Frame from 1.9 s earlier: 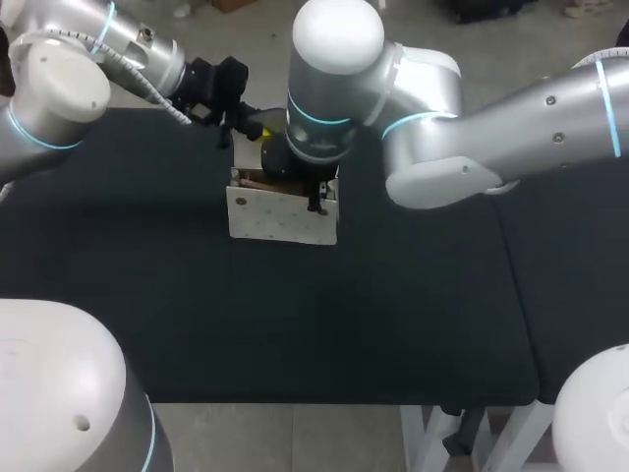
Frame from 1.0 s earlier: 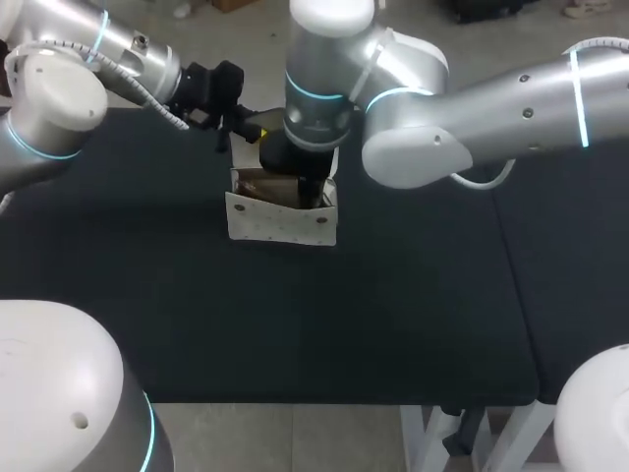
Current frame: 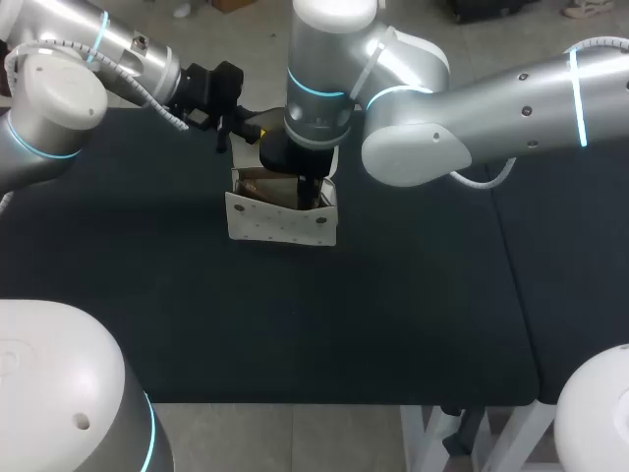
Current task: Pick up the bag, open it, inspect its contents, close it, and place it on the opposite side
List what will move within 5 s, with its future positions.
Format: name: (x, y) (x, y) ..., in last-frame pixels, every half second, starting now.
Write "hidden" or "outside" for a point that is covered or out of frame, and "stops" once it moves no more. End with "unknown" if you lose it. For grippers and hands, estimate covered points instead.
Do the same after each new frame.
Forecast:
small white handbag: (283, 182) (283, 182) (283, 184) (284, 188) (286, 190) (285, 184) (286, 183) (285, 191) (284, 199) (283, 206) (282, 213)
robot's left gripper: (267, 133) (267, 133) (268, 132) (271, 136) (270, 137) (268, 137) (270, 138) (272, 149) (276, 157) (273, 165) (274, 175)
robot's right gripper: (307, 194) (307, 194) (305, 184) (312, 165) (310, 178) (306, 176) (311, 162) (317, 185) (313, 199) (310, 211) (307, 240)

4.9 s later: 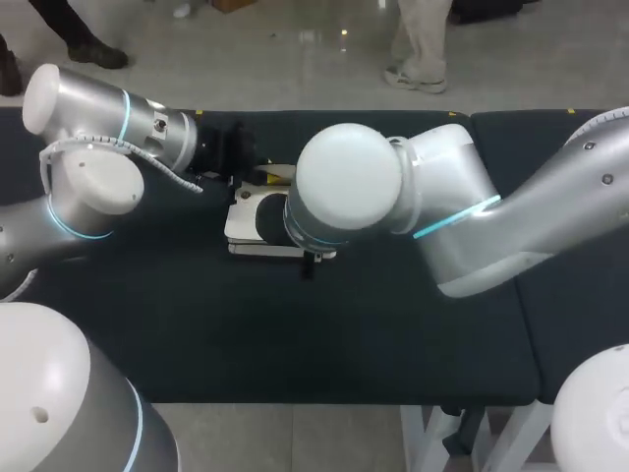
robot's left gripper: (273, 173) (276, 177) (277, 177) (276, 177) (278, 179) (273, 195) (259, 183) (256, 195) (257, 209) (258, 201) (264, 205)

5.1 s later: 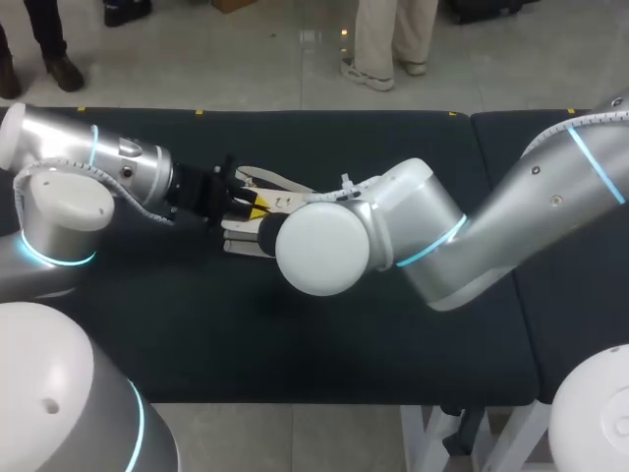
robot's left gripper: (262, 206) (262, 208) (258, 205) (266, 198) (273, 204) (270, 207) (274, 203) (273, 202) (268, 193) (255, 183) (241, 183)
robot's right gripper: (311, 235) (311, 235) (309, 234) (311, 235) (312, 235) (311, 235) (312, 235) (312, 235) (311, 227) (323, 198) (334, 180)

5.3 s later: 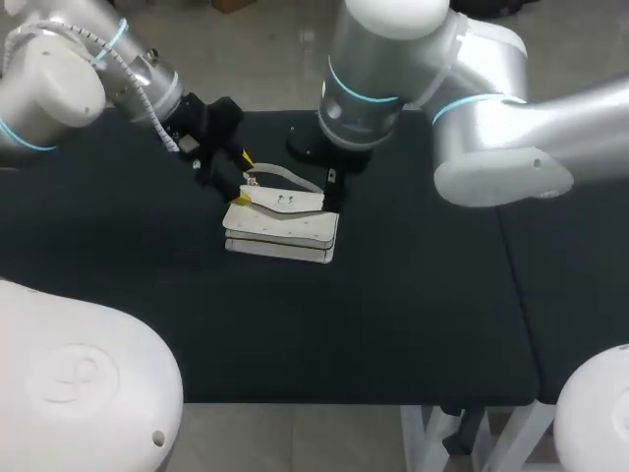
robot's left gripper: (245, 179) (230, 169) (229, 171) (220, 183) (215, 189) (220, 181) (231, 184) (235, 183) (236, 186) (240, 188) (243, 191)
robot's right gripper: (335, 179) (361, 158) (366, 161) (366, 174) (361, 186) (359, 190) (346, 189) (344, 195) (339, 203) (338, 208) (335, 218)

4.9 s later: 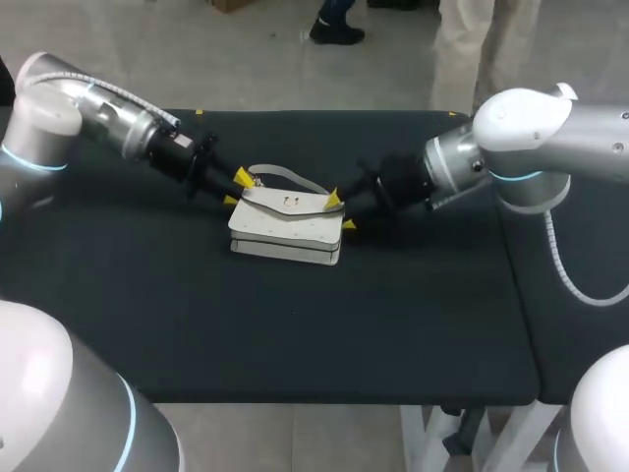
small white handbag: (286, 220) (284, 219) (282, 219) (282, 219) (283, 218) (285, 218) (279, 217) (254, 207) (212, 187) (190, 180) (160, 167)
robot's left gripper: (242, 190) (241, 194) (242, 195) (241, 197) (234, 203) (232, 215) (231, 212) (202, 196) (156, 178) (132, 168) (106, 150)
robot's right gripper: (337, 216) (332, 217) (333, 217) (332, 218) (352, 208) (365, 200) (367, 195) (413, 172) (453, 150) (458, 146) (482, 138)

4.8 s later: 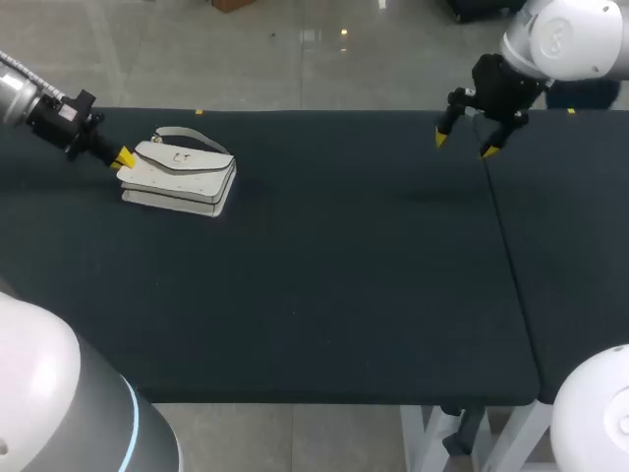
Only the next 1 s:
small white handbag: (177, 175) (135, 156) (110, 148)
robot's left gripper: (125, 161) (81, 145) (57, 146)
robot's right gripper: (465, 145) (503, 130) (510, 128)

